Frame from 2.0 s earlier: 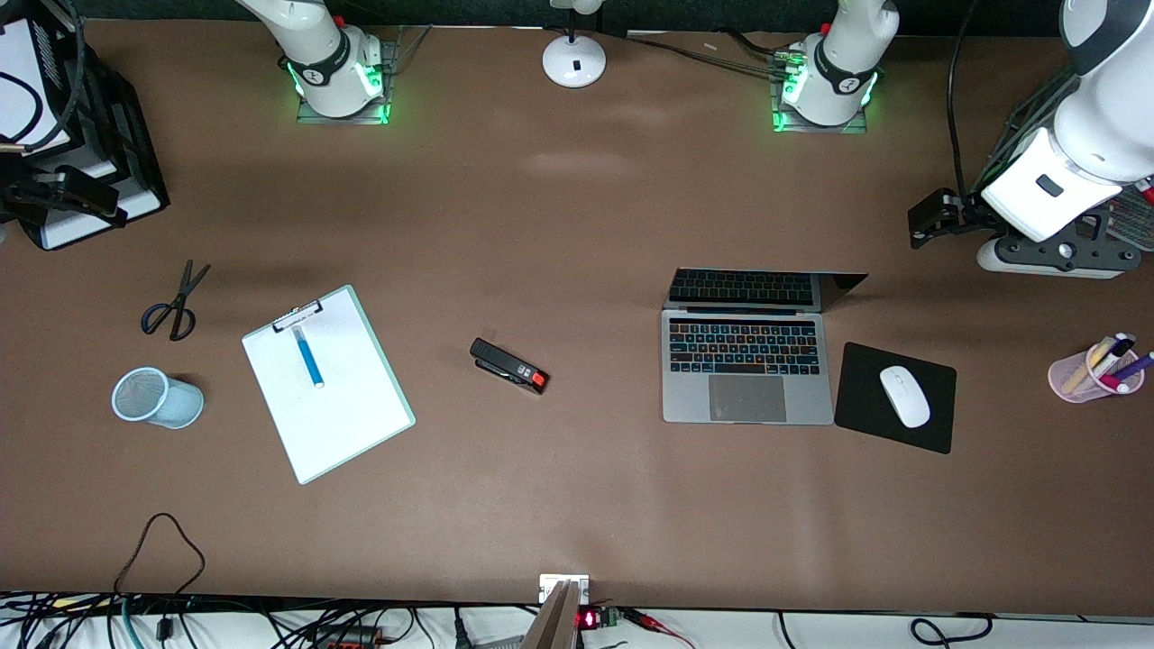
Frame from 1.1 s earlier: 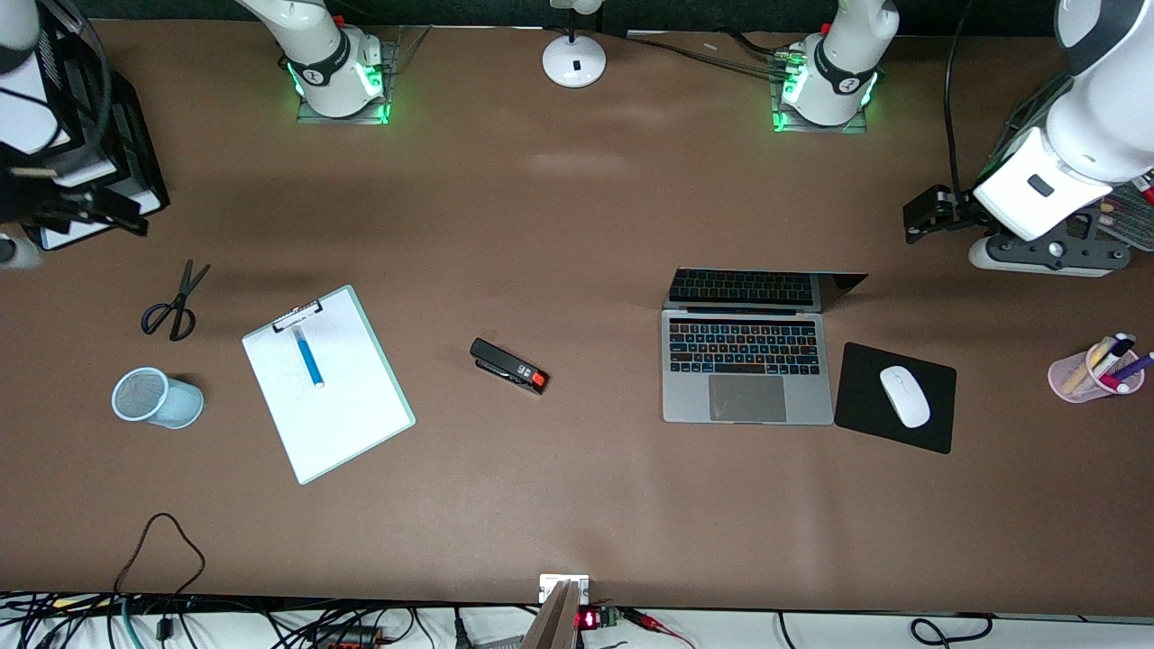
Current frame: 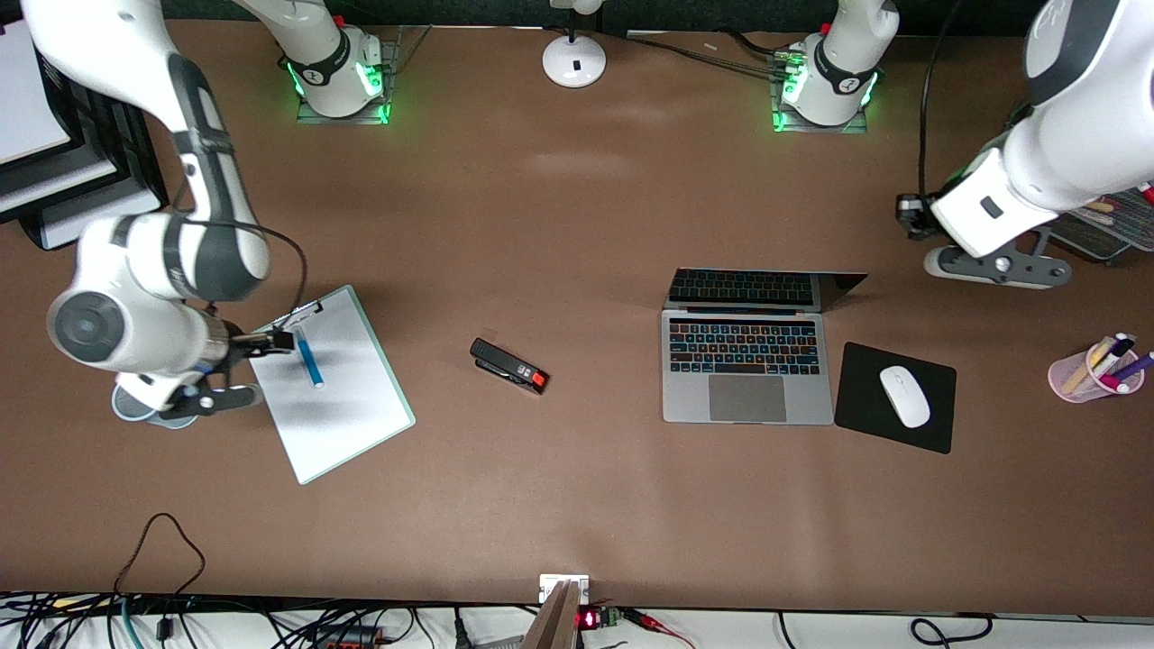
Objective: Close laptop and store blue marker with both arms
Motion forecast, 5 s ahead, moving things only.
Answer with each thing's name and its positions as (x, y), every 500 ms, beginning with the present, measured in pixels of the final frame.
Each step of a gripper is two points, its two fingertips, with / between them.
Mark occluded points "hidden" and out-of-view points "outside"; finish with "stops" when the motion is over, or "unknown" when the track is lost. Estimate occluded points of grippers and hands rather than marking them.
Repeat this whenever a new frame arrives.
blue marker: (308, 355) (308, 355) (308, 355) (308, 355) (308, 355) (308, 355) (310, 354) (305, 358) (282, 364) (229, 371) (176, 377)
robot's left gripper: (912, 234)/(914, 235) (818, 186)/(819, 186) (764, 195)/(764, 195) (765, 240)/(765, 240) (776, 294)/(777, 294) (772, 336)/(773, 336) (755, 372)/(755, 372) (741, 397)/(741, 397) (740, 410)/(741, 410) (745, 415)/(745, 415) (780, 383)/(781, 383)
robot's right gripper: (228, 358)/(284, 349) (266, 377)/(315, 363) (284, 392)/(328, 377) (294, 389)/(322, 379) (300, 387)/(323, 377) (302, 386)/(322, 377) (311, 385)/(324, 379) (313, 385)/(322, 382) (293, 403)/(302, 398) (229, 409)/(238, 401) (170, 396)/(176, 385)

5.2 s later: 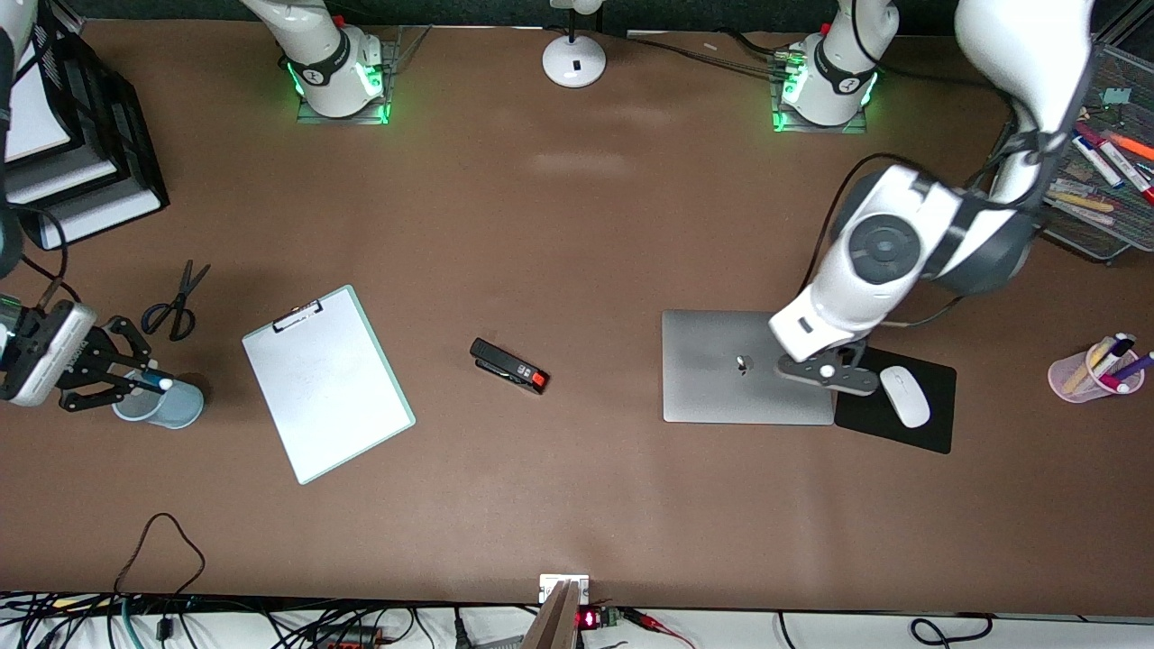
robot's left gripper: (806, 355)/(806, 355) (885, 294)/(888, 295) (891, 274)/(942, 283) (903, 254)/(975, 268) (932, 238)/(1007, 253) (948, 244)/(1022, 256) (939, 238)/(1012, 248) (937, 238)/(1010, 248) (959, 242)/(1033, 249) (949, 245)/(1022, 252) (949, 245)/(1022, 252)
robot's right gripper: (164, 390)/(170, 379) (146, 378)/(151, 368) (148, 397)/(153, 386) (148, 394)/(153, 383) (150, 392)/(154, 382) (163, 393)/(167, 383) (156, 397)/(160, 388) (156, 399)/(160, 389) (152, 400)/(160, 382) (127, 399)/(146, 347) (83, 363)/(101, 304)

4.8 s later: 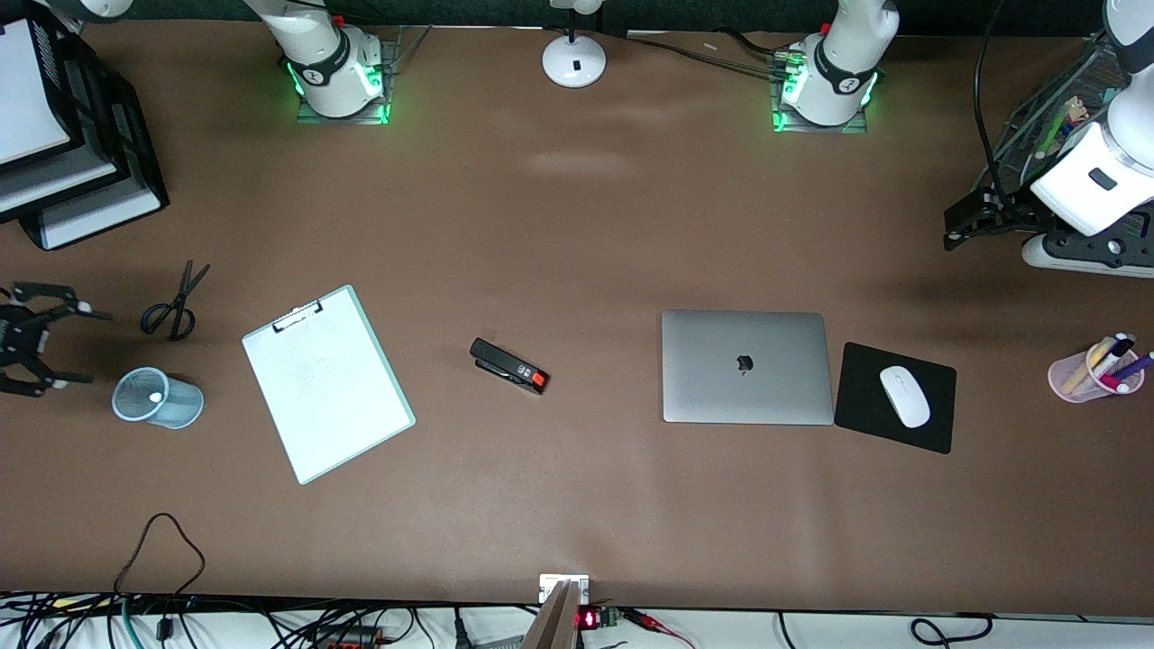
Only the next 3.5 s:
robot's right gripper: (96, 376)/(114, 319) (99, 361)/(119, 301) (124, 339)/(158, 285) (166, 292)/(217, 257) (156, 257)/(220, 249) (33, 223)/(106, 227) (35, 234)/(109, 237) (33, 240)/(107, 244)

